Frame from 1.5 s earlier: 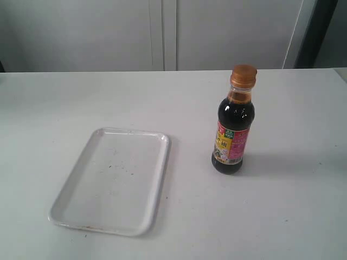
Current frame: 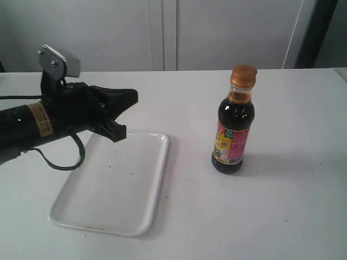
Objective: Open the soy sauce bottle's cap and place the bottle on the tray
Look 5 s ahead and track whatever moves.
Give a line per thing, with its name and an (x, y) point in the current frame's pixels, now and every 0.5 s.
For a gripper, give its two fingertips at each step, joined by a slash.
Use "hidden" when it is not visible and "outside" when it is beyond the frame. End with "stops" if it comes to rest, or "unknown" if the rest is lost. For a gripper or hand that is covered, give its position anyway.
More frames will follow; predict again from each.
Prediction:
soy sauce bottle with orange flip cap: (234, 122) (234, 122) (234, 122) (234, 122) (234, 122) (238, 124) (240, 125) stops
robot's left gripper: (138, 93)/(140, 94) (184, 101)/(196, 110) (201, 102)/(231, 129) (217, 98)/(246, 125) (231, 102)/(259, 127) (248, 113)/(267, 131) (251, 115)/(269, 136) (253, 116)/(270, 137) stops

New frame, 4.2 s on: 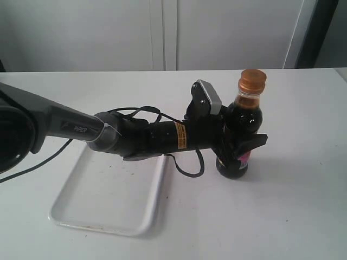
robot's right gripper: outside outside outside (323, 50)/(323, 50) (298, 72)/(298, 72) (286, 82)/(286, 82) (267, 85)/(267, 85) (261, 86)/(261, 86) (264, 82)/(264, 82) (259, 82)/(259, 82) (241, 11)/(242, 11)

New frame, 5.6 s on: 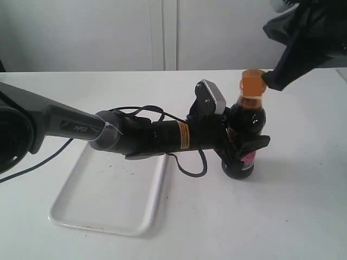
soy sauce bottle with orange flip cap: (246, 127) (246, 127) (246, 127) (246, 127) (245, 125) (245, 125) (244, 124) (243, 113) (236, 90) (203, 81) (164, 87)
robot's left gripper: (254, 120)/(272, 141) (254, 120)/(272, 141) (254, 120)/(272, 141) (254, 120)/(272, 141) (254, 119)/(272, 140) (254, 120)/(272, 142) (254, 120)/(272, 141) (253, 108)/(272, 130) (261, 78)/(281, 101) (217, 75)/(234, 95) (168, 84)/(184, 101)
robot's right gripper: (268, 31)/(268, 31) (277, 92)/(277, 92) (264, 91)/(264, 91) (261, 93)/(261, 93) (258, 80)/(258, 80) (256, 55)/(256, 55) (317, 69)/(317, 69) (335, 95)/(335, 95) (328, 114)/(328, 114) (321, 115)/(321, 115) (311, 125)/(311, 125)

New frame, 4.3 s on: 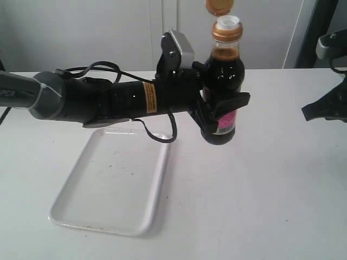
soy sauce bottle with orange flip cap: (222, 81) (175, 81) (148, 96) (130, 111) (123, 119) (115, 118) (115, 120) (117, 121) (111, 122) (106, 123) (106, 124)
robot's left gripper: (236, 74)/(254, 95) (187, 77)/(204, 94) (156, 92)/(171, 110) (141, 112)/(156, 131) (131, 111)/(146, 130) (127, 111)/(142, 130) (126, 114)/(142, 131) (128, 116)/(143, 132) (117, 98)/(137, 117) (112, 86)/(134, 103) (107, 67)/(131, 84)
robot's right gripper: (324, 115)/(324, 115) (313, 125)/(313, 125) (310, 125)/(310, 125) stops

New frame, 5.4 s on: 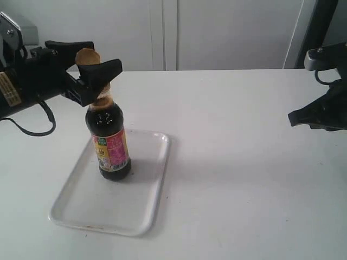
robot's left gripper: (97, 47)/(123, 62) (82, 19)/(111, 31) (59, 18)/(61, 19) (14, 61)/(16, 61) outside outside outside outside outside outside outside
robot's right gripper: (309, 125)/(309, 125) (309, 125)/(309, 125) (309, 125)/(309, 125) (312, 126)/(312, 126) (323, 145)/(323, 145) (340, 116)/(340, 116) outside outside outside stops

